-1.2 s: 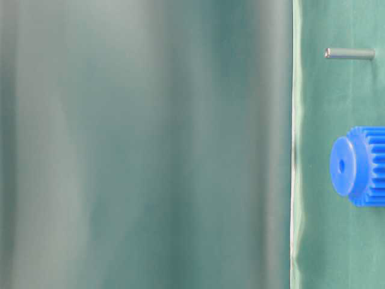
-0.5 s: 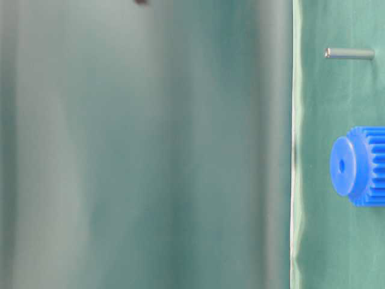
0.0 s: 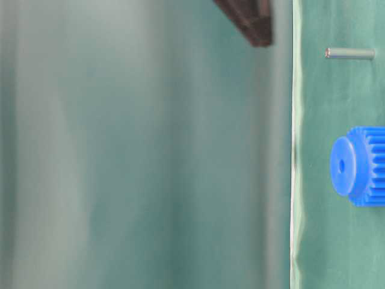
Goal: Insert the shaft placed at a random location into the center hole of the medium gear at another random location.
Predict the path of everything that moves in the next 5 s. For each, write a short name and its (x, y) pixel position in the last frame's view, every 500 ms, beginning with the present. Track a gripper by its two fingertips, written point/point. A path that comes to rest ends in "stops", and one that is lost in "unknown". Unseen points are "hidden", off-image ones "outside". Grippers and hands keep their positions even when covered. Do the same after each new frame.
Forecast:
silver metal shaft: (350, 54) (350, 54) (350, 54) (346, 53) (327, 56) (310, 73) (296, 103) (296, 154) (300, 168) (316, 168) (334, 168)
black robot gripper: (268, 45)/(257, 45) (324, 59)/(308, 55) (338, 61)/(323, 58) (329, 60)/(323, 59) (308, 62)/(303, 61) (290, 80)/(286, 79) (276, 110)/(273, 108) (275, 163)/(273, 161) (279, 176)/(276, 173) (296, 177)/(293, 174) (316, 178)/(313, 174)

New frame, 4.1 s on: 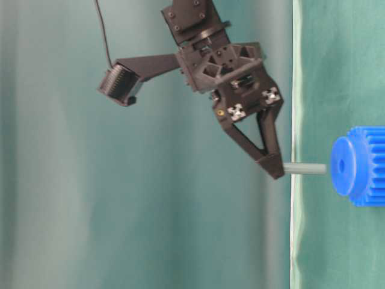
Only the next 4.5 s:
silver metal shaft: (301, 169) (319, 168) (337, 168) (355, 168) stops
black robot gripper: (280, 176)/(277, 174) (299, 177)/(297, 174) (319, 178)/(316, 174) (339, 178)/(336, 175) (339, 179)/(336, 175) (327, 178)/(314, 169) (257, 170)/(246, 161) (253, 140)/(244, 134) (244, 73)/(237, 73) (240, 60)/(233, 61)

